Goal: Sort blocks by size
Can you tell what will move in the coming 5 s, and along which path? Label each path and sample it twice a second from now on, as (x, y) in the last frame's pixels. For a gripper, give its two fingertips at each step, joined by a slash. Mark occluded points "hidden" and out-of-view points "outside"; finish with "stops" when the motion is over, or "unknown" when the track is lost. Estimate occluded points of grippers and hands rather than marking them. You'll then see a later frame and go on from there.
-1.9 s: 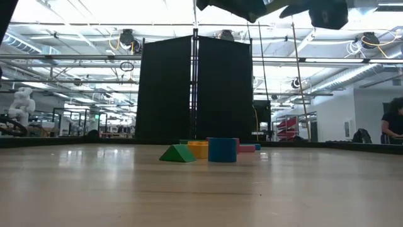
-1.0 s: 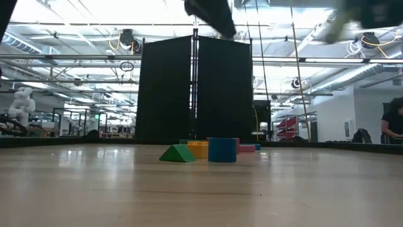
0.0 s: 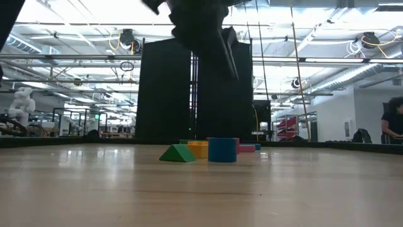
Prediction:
blue cylinder block: (222, 150) (222, 150) (222, 150) (167, 116) (29, 32) hidden hidden hidden hidden hidden hidden
robot's left gripper: (235, 66)/(231, 62) (236, 97)/(229, 93) (225, 144)/(218, 146) (216, 136)/(215, 135) (41, 5)/outside outside outside (58, 28)/(58, 11) (192, 70)/(190, 63) (182, 109)/(175, 108) (188, 129)/(178, 128)

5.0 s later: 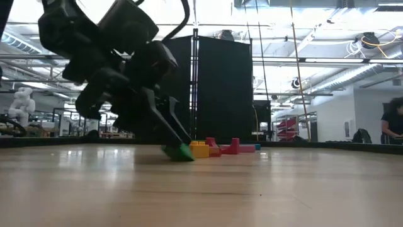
green triangular block: (178, 153) (176, 150) (177, 115) hidden hidden hidden hidden hidden hidden hidden hidden
yellow studded brick: (195, 150) (195, 150) (195, 150) (195, 150) (195, 150) (195, 150) (195, 150) (195, 150) (195, 150) (190, 149) (79, 35)
robot's left gripper: (188, 129)/(178, 128) (189, 141)/(179, 142) (187, 99)/(185, 93) outside outside (42, 20)/outside (181, 75)/(191, 61) (199, 110)/(215, 105) (189, 144)/(208, 144) (189, 149)/(198, 149) (138, 26)/(136, 7)

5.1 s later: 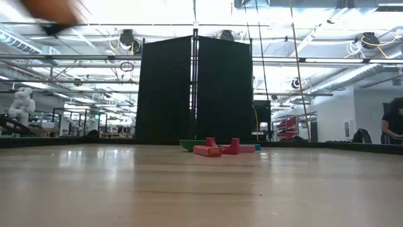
green half-round block: (193, 146) (193, 146) (193, 146) (193, 146) (194, 138) (195, 124) (197, 111) hidden hidden hidden hidden
long red block: (207, 151) (207, 151) (207, 151) (207, 151) (212, 152) (221, 153) (230, 154) (233, 154) stops
robot's left gripper: (78, 1)/outside outside outside (115, 51)/(126, 35) (184, 99)/(191, 95) (187, 145)/(194, 146) (193, 137)/(197, 135) (122, 2)/outside outside outside outside
robot's right gripper: outside outside outside outside outside outside outside outside outside (320, 69)/(322, 77) (291, 34)/(294, 56)

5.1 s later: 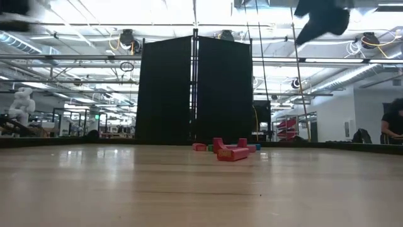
red arch block: (230, 146) (230, 146) (230, 146) (234, 146) (246, 125) (267, 43) hidden hidden hidden hidden hidden
robot's left gripper: outside (179, 83)/(194, 72) (208, 114)/(231, 108) (210, 142)/(227, 141) (230, 123)/(232, 123) (270, 21)/(272, 18) outside outside outside outside outside
robot's right gripper: (296, 19)/(297, 44) outside/(321, 26) outside/(328, 27) outside/(337, 22) outside/(341, 25) outside outside outside outside outside outside

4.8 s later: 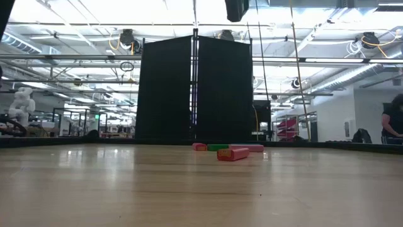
long red block: (233, 154) (233, 154) (234, 154) (237, 154) (239, 154) (244, 155) (263, 122) (286, 72) hidden hidden (385, 134)
robot's left gripper: outside (236, 72)/(250, 54) (227, 80)/(241, 66) (219, 114)/(237, 106) (224, 146)/(244, 141) (229, 167)/(238, 165) (254, 122)/(263, 118) (285, 44)/(294, 38) outside outside outside
robot's right gripper: outside outside outside outside outside outside outside (372, 1)/(374, 26) outside outside outside

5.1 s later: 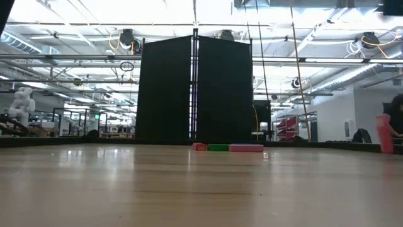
long red block: (385, 134) (358, 151) (352, 151) (351, 151) (351, 151) (351, 151) (356, 152) (372, 75) hidden hidden hidden
robot's left gripper: outside (312, 14)/(318, 8) (317, 78)/(331, 71) (342, 104)/(360, 101) (338, 133)/(355, 133) (338, 152)/(351, 151) (344, 144)/(353, 143) (350, 61)/(360, 57) outside outside outside
robot's right gripper: outside/(379, 13) outside outside outside outside outside outside outside outside outside outside

